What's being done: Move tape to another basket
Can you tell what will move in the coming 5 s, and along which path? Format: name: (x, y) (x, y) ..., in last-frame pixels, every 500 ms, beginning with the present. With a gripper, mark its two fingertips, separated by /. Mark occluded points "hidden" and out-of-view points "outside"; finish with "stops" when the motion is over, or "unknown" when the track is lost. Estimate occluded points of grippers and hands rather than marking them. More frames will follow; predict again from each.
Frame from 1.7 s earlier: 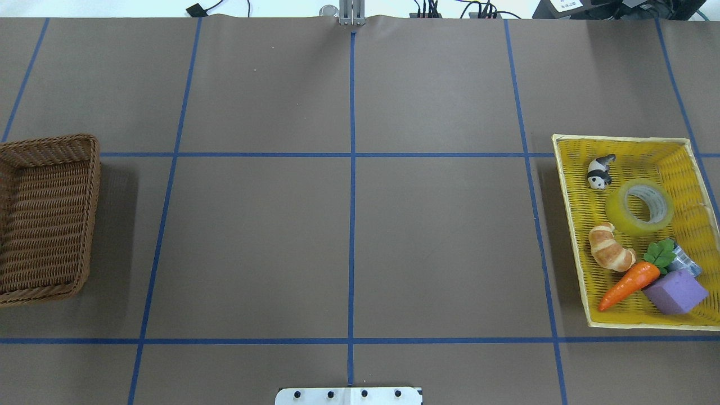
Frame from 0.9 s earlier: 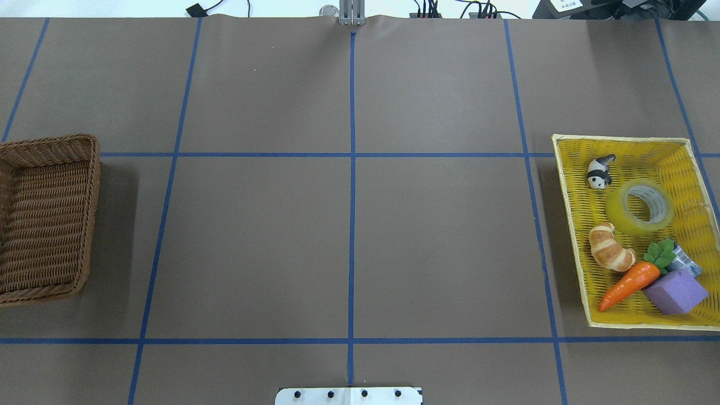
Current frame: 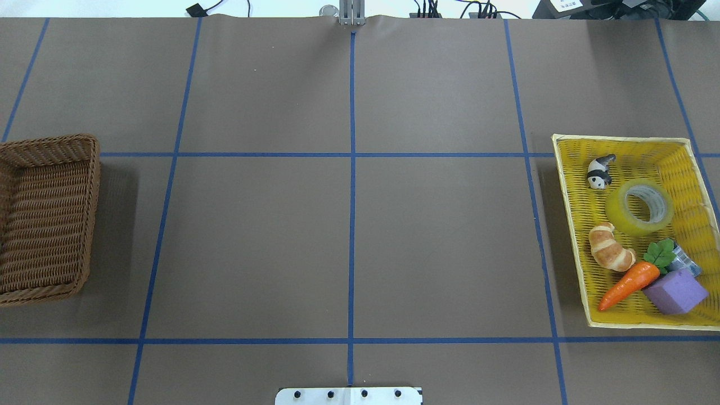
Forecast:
roll of yellow tape: (640, 207) (640, 207) (640, 207) (640, 207) (640, 207) (637, 206) (624, 195) (595, 165) (539, 105) (464, 78) (384, 99)
robot's left gripper: outside outside outside outside outside outside outside outside outside outside (8, 66)/(36, 54)
robot's right gripper: outside (702, 128)/outside (670, 170)/(697, 152) (649, 198)/(673, 179) (649, 206)/(672, 187) (646, 197)/(654, 191) (637, 195)/(642, 191) (605, 162)/(610, 160) (557, 105)/(564, 105) (476, 74)/(483, 77) (402, 111)/(409, 116)

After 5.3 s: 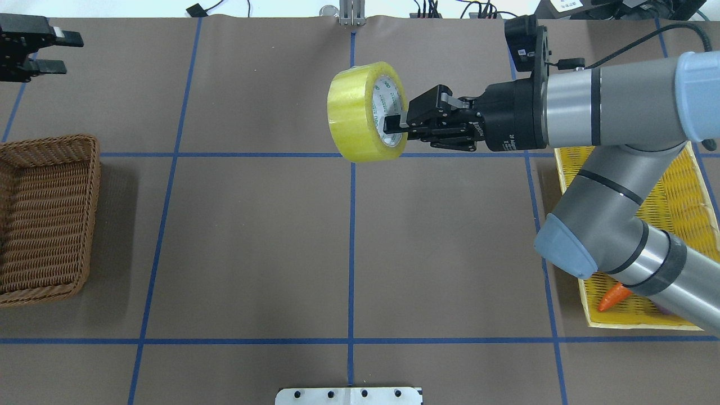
roll of yellow tape: (367, 113) (344, 144) (333, 160) (326, 169) (319, 178) (315, 191) (310, 202) (309, 207) (307, 206) (305, 202) (304, 197)
robot's left gripper: (64, 64)/(80, 39) (161, 105)/(166, 59) (210, 135)/(202, 80) (257, 155)/(229, 91) (286, 168)/(256, 102) (292, 174)/(264, 109) (296, 178)/(269, 115) (296, 178)/(271, 117) (295, 178)/(270, 119) stops
robot's right gripper: (386, 125)/(393, 131) (362, 158)/(368, 165) (351, 176)/(357, 182) (345, 182)/(352, 189) (339, 190)/(346, 196) (334, 202)/(340, 208) (329, 216)/(336, 221) (327, 220)/(334, 225) (326, 218)/(333, 224) (326, 216)/(333, 221) (323, 209)/(330, 215)

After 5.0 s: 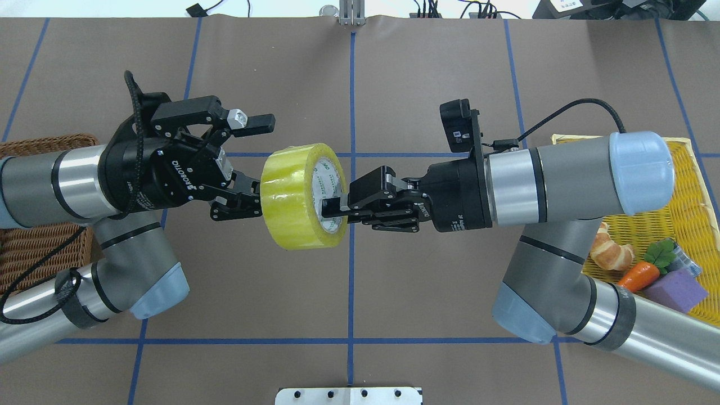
roll of yellow tape: (304, 197) (303, 195) (302, 194) (292, 194) (282, 196) (275, 184) (258, 149) (188, 114) (107, 119) (56, 159) (35, 186)
robot's left gripper: (295, 181)/(271, 124) (297, 181)/(275, 129) (299, 177)/(282, 134) (295, 165)/(289, 150) (280, 172)/(273, 157) (269, 171)/(262, 159) (272, 132)/(272, 124) (191, 88)/(197, 83) (116, 116)/(124, 115) (65, 163)/(73, 163) (39, 193)/(48, 194)
robot's right gripper: (323, 209)/(330, 215) (323, 207)/(330, 213) (321, 207)/(328, 213) (318, 197)/(329, 208) (318, 180)/(344, 212) (373, 152)/(398, 180) (480, 74)/(506, 95) (574, 30)/(609, 38) (639, 50)/(680, 45) (680, 83)/outside (694, 94)/outside

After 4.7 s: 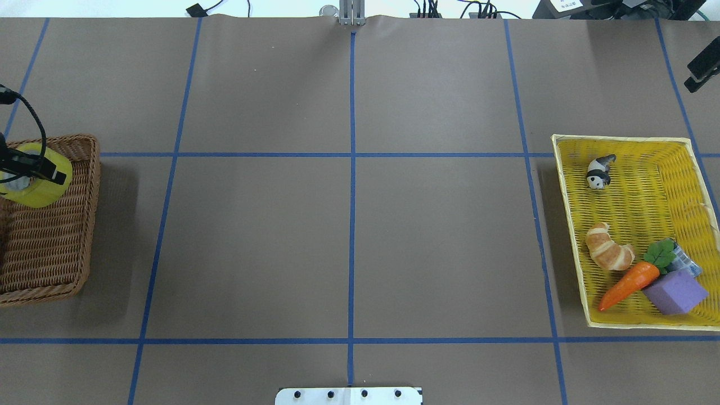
roll of yellow tape: (35, 175) (36, 194) (37, 212) stops
robot's left gripper: (54, 177)/(63, 178) (28, 200)/(39, 202) outside/(26, 210) outside outside outside outside outside stops
robot's right gripper: (690, 89)/outside (695, 97)/outside outside outside outside outside outside stops

